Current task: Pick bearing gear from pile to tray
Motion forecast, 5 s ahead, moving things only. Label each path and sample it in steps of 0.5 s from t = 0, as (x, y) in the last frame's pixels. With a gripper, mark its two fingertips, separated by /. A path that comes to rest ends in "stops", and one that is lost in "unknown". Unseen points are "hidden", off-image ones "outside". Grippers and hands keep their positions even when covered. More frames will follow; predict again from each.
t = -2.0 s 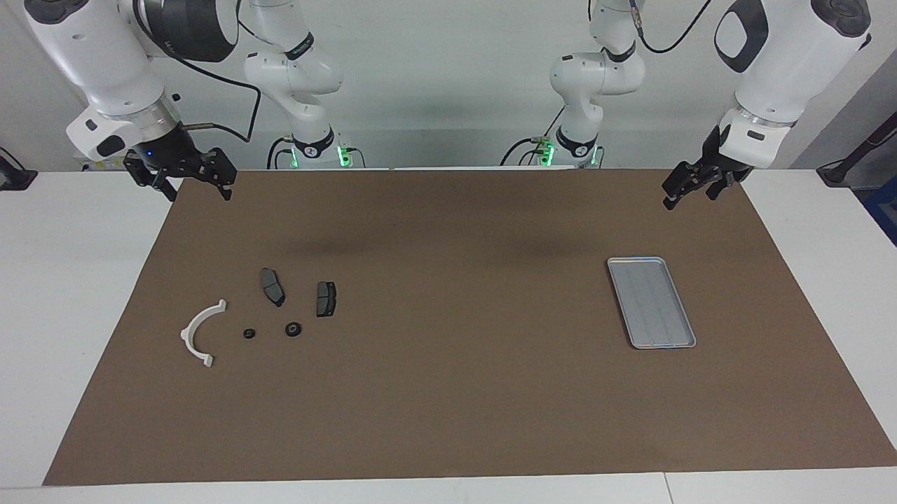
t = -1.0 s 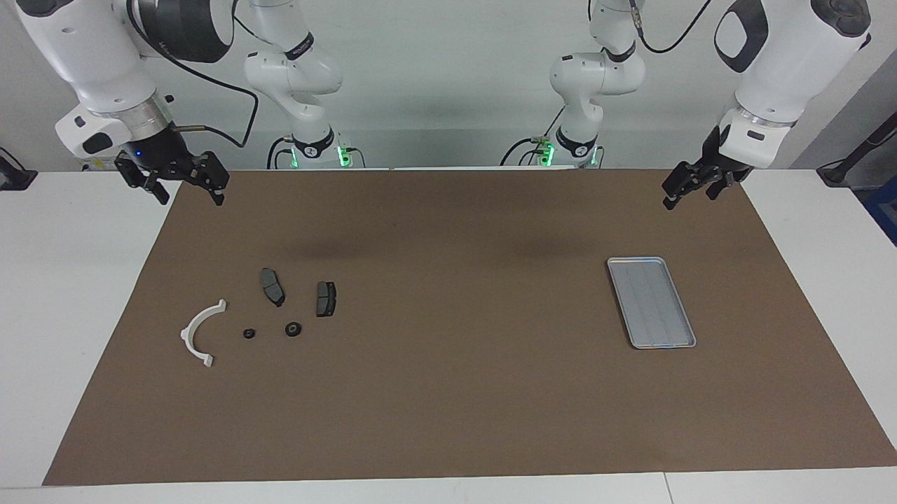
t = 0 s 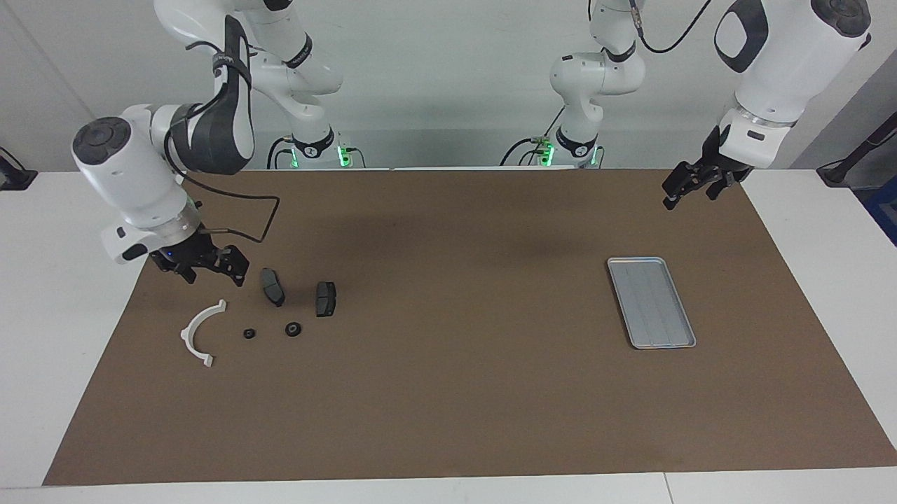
small black bearing gear: (249, 333) (249, 333) (249, 333) (249, 333) (249, 333) (249, 333) (249, 333) (254, 330) (272, 317) (369, 295) (430, 292)
robot's right gripper: (194, 280)/(239, 282) (202, 307)/(246, 310) (213, 327)/(254, 329) (222, 331)/(260, 333) (225, 331)/(263, 331) (229, 331)/(266, 331) (236, 331)/(264, 332) (246, 333)/(256, 333) (253, 320)/(266, 320) (373, 290)/(385, 288) (437, 282)/(447, 280)

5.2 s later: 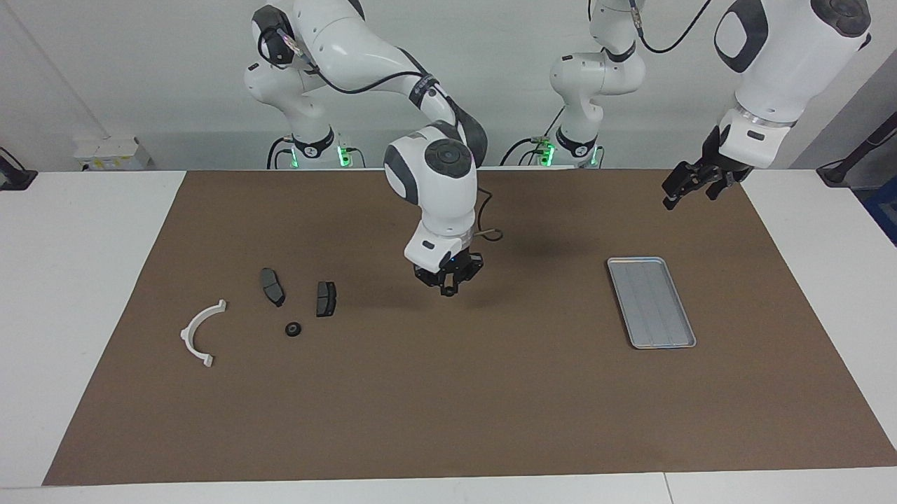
small black bearing gear: (448, 291) (471, 295) (477, 302) stops
robot's left gripper: (671, 205)/(711, 196) (671, 205)/(711, 196) (671, 205)/(711, 196) (670, 205)/(709, 196) (660, 210)/(701, 202) (575, 236)/(615, 226) (478, 283)/(512, 268) (465, 306)/(498, 290) (463, 310)/(495, 294) (466, 310)/(492, 297) (471, 309)/(487, 301)
robot's right gripper: (444, 293)/(454, 291) (467, 298)/(476, 296) (475, 304)/(484, 302) (472, 305)/(485, 302) (412, 318)/(446, 315) (282, 336)/(321, 333) (255, 335)/(292, 333) (264, 337)/(300, 333) (273, 333)/(307, 330) stops

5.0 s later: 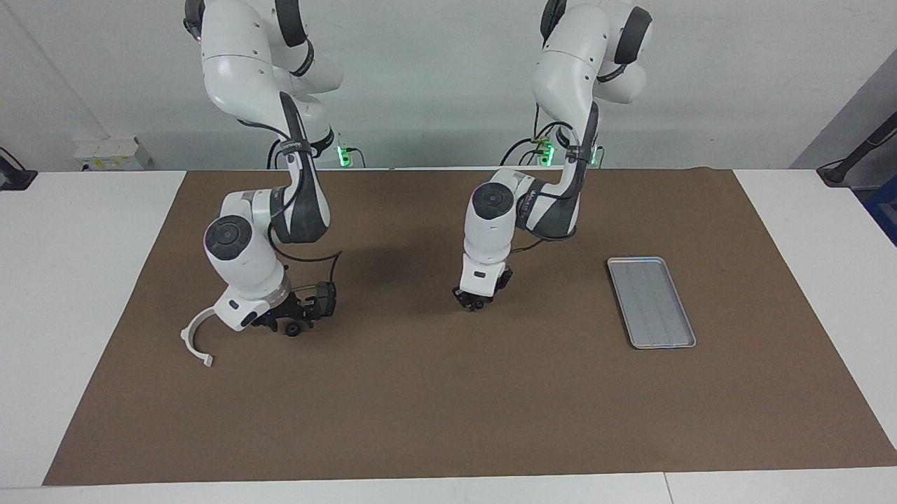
small black bearing gear: (478, 304) (478, 304) (480, 304) (502, 302) (573, 290) (623, 284) (640, 285) stops
larger black bearing gear: (293, 329) (293, 329) (293, 329) (293, 329) (299, 327) (375, 294) (456, 268) (470, 280) stops
robot's left gripper: (471, 309)/(487, 301) (471, 310)/(488, 301) (476, 308)/(483, 304) (495, 306)/(503, 301) (579, 291)/(588, 288) (623, 286)/(632, 283) (641, 289)/(650, 287) (634, 288)/(643, 286) (630, 289)/(640, 286) (620, 293)/(653, 285) (559, 293)/(592, 282)
robot's right gripper: (277, 329)/(310, 325) (277, 330)/(310, 326) (277, 329)/(310, 325) (281, 330)/(309, 326) (288, 331)/(303, 329) (358, 302)/(374, 300) (464, 257)/(478, 255) (464, 283)/(477, 281) (463, 286)/(477, 284) (413, 291)/(453, 288) (254, 260)/(306, 257)

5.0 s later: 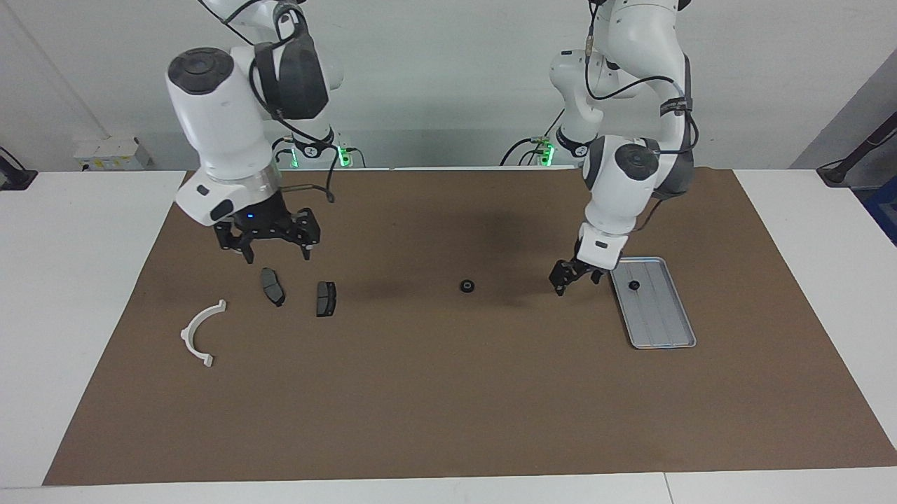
larger black bearing gear: (467, 286) (467, 286) (467, 286) (467, 286) (467, 286) (467, 286) (466, 286) (460, 290) (467, 293) (514, 303) (613, 315)
robot's left gripper: (558, 293)/(591, 282) (465, 292)/(499, 277) (455, 303)/(487, 288) (453, 304)/(484, 288) (454, 303)/(482, 287) (452, 302)/(479, 287) (455, 299)/(474, 288) (458, 297)/(471, 290) (467, 300)/(480, 292) (509, 307)/(522, 299) (620, 322)/(635, 316)
robot's right gripper: (252, 260)/(304, 256) (209, 239)/(262, 237) (196, 232)/(248, 230) (187, 225)/(238, 225) (186, 218)/(237, 217) (190, 212)/(241, 212) (190, 204)/(241, 205) stops

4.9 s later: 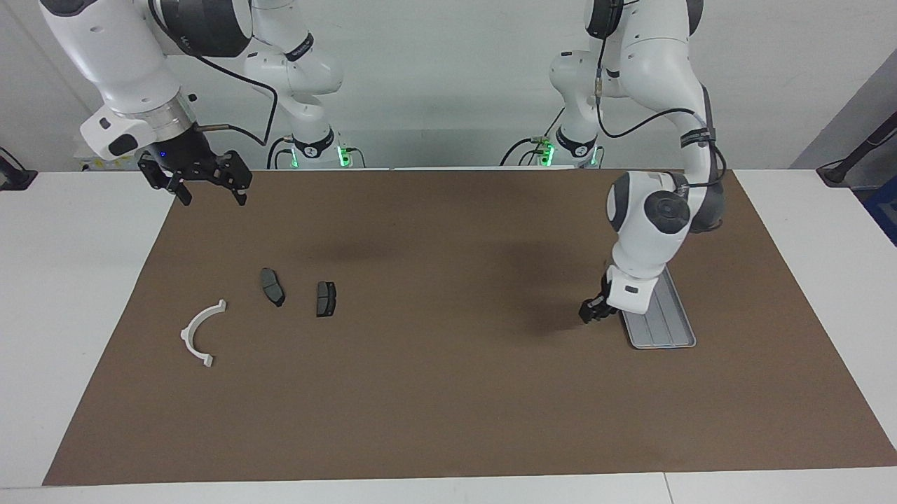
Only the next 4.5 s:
larger black bearing gear: (591, 316) (641, 314) (650, 314) (651, 314) (658, 314) stops
robot's left gripper: (596, 321)/(611, 314) (661, 320)/(677, 317) (658, 322)/(674, 320) (653, 321)/(668, 319) (652, 321)/(674, 318) (668, 307)/(699, 302) (692, 259)/(729, 253) (699, 222)/(741, 217) (690, 219)/(732, 214) (694, 211)/(737, 206)

